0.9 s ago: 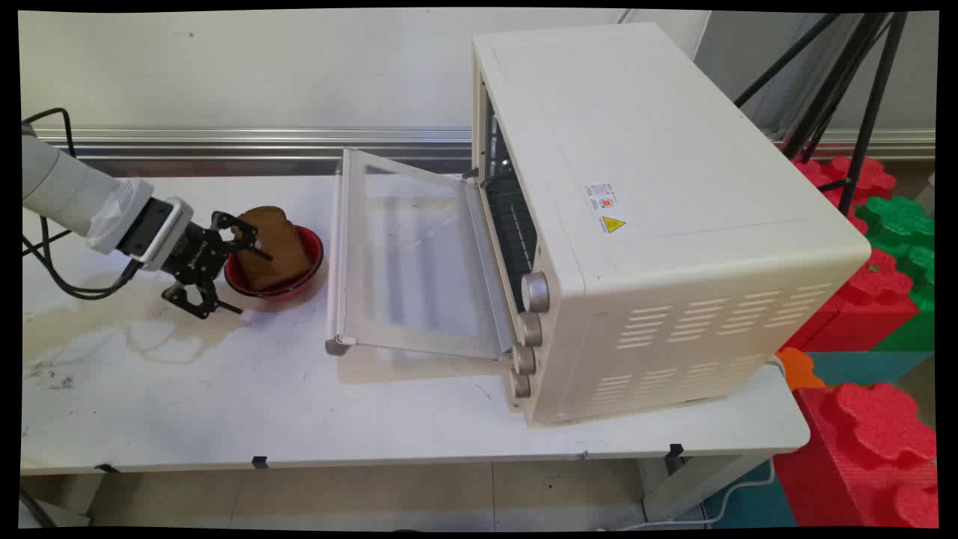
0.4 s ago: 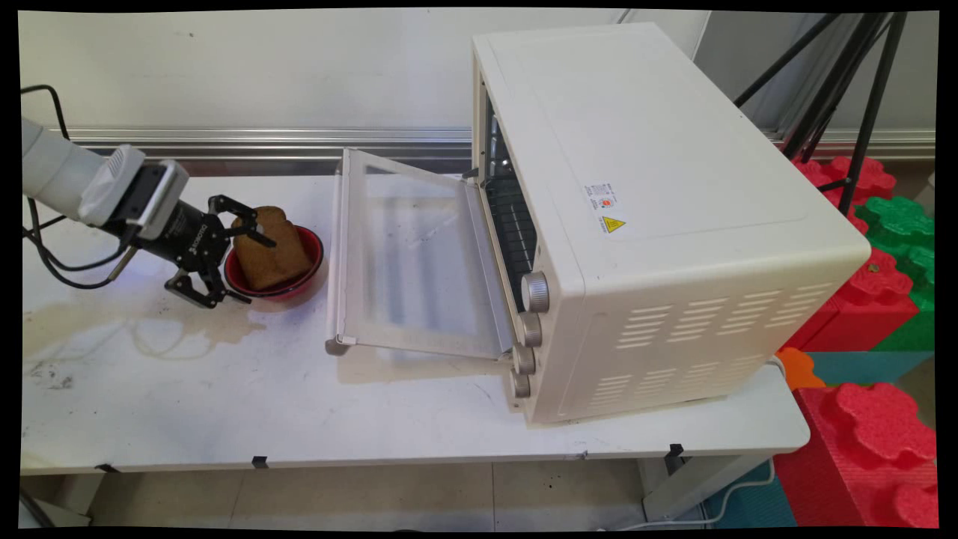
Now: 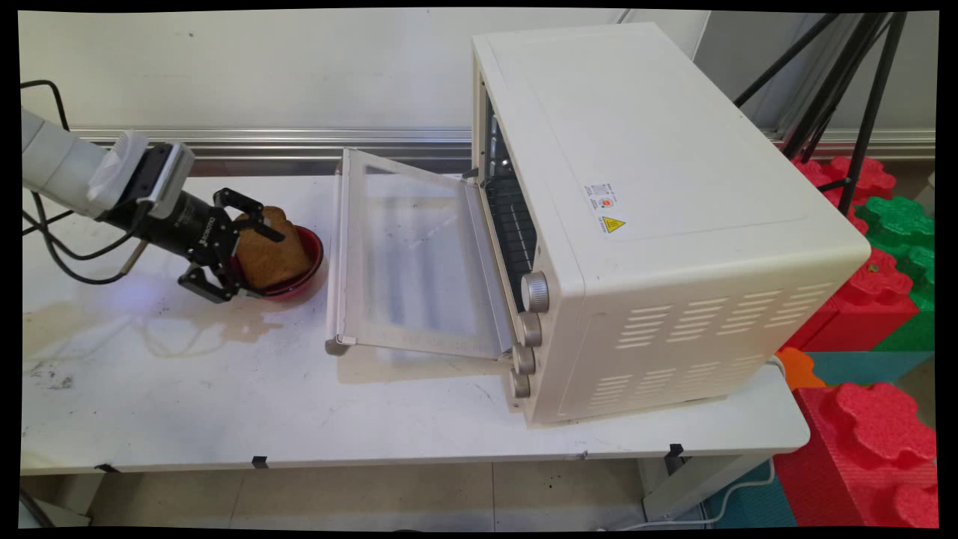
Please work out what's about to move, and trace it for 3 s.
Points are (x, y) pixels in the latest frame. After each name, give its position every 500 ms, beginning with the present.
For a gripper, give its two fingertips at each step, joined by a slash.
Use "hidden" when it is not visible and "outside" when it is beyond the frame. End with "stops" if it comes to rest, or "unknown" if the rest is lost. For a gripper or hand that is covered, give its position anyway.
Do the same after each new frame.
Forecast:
glass oven door with handle: (413, 255) (413, 255) (413, 255) (416, 248) (419, 241) (436, 225) (486, 202)
black robot gripper: (283, 238)/(262, 296) (302, 250)/(293, 291) (319, 273)/(316, 280) (329, 253)/(326, 260) (338, 234)/(335, 241) (360, 191)/(359, 199) (394, 142)/(392, 151)

